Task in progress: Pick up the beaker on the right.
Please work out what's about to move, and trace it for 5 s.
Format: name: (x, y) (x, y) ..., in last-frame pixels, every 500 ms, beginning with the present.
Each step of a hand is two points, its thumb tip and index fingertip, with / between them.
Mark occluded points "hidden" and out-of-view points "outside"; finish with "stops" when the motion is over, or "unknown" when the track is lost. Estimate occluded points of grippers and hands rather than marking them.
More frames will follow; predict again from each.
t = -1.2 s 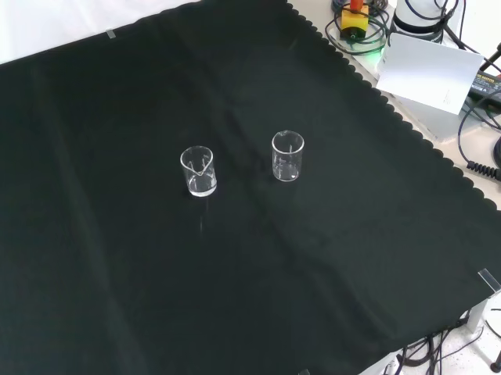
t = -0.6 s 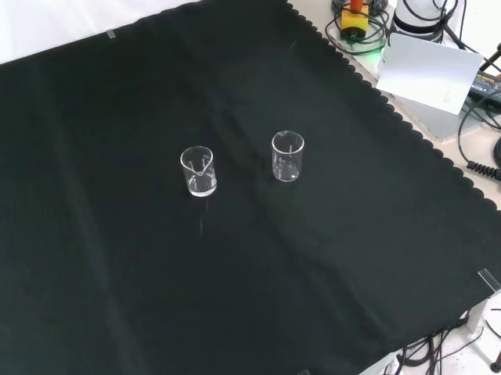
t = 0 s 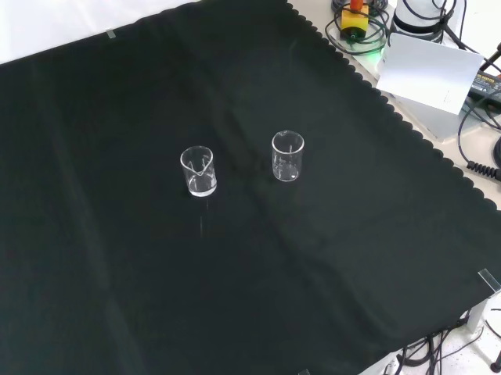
white robot hand: outside outside (227, 12)/(168, 0) (221, 44)/(163, 32) (215, 72)/(157, 62) (213, 89)/(156, 82) (212, 109)/(157, 107) (212, 126)/(157, 128) (212, 130)/(158, 138) (215, 138)/(161, 149) (219, 145)/(165, 156)

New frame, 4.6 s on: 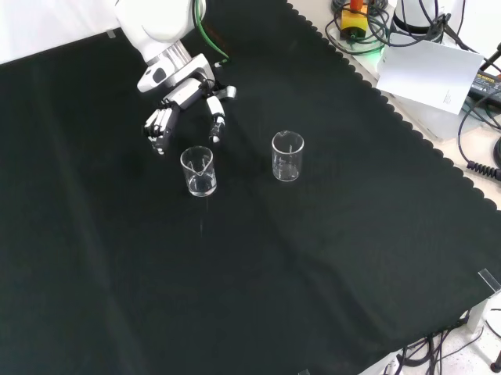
clear glass beaker: (199, 171) (199, 171) (199, 171) (199, 171) (200, 171) (201, 171) (199, 172) (202, 173) (200, 166) (198, 143) (201, 112)
white robot hand: (215, 140)/(162, 151) (220, 146)/(165, 158) (222, 154)/(167, 167) (223, 161)/(168, 175) (222, 166)/(170, 179) (224, 170)/(174, 184) (222, 173)/(177, 186) (225, 177)/(183, 185) (225, 173)/(181, 176) (224, 151)/(179, 153) (228, 118)/(182, 123)

